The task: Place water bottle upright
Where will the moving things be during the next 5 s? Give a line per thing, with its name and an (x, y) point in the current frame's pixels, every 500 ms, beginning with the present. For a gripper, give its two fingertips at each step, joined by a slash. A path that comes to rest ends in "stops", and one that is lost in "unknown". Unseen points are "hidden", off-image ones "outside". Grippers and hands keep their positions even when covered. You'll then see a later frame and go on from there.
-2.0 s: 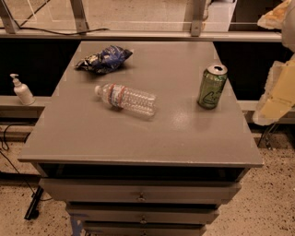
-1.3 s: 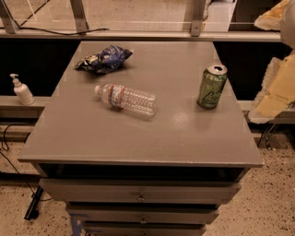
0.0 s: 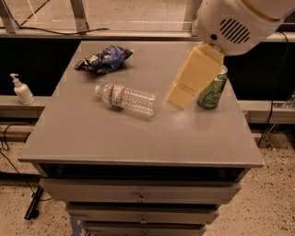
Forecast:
clear plastic water bottle: (127, 100) (127, 100) (127, 100) (127, 100) (127, 100) (127, 100) (127, 100) (128, 99) (128, 87) (121, 75) (119, 67)
robot gripper with yellow fingers: (169, 109)/(195, 25) (141, 98)/(165, 31) (116, 100)/(138, 42) (105, 108)/(126, 56) (100, 109)/(121, 61) (100, 109)/(117, 69) (107, 106)/(116, 86) (109, 105)/(117, 86) (109, 91)/(117, 73) (103, 77)/(112, 59) (102, 66)/(112, 50)

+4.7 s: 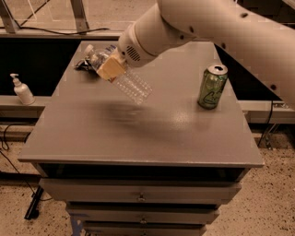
clear plastic water bottle: (118, 74) (119, 63) (133, 49) (133, 47) (133, 52) (131, 62) (131, 72) (131, 79) (135, 82) (138, 84) (139, 84)
robot gripper with yellow fingers: (100, 75)/(110, 57) (103, 62)/(113, 47) (119, 47)/(130, 34) (119, 43)/(131, 29) (118, 50)/(130, 35) (118, 61)/(129, 46) (119, 71)/(129, 55) (121, 78)/(131, 62) (121, 86)/(135, 60) (119, 95)/(140, 57) (127, 99)/(155, 52)

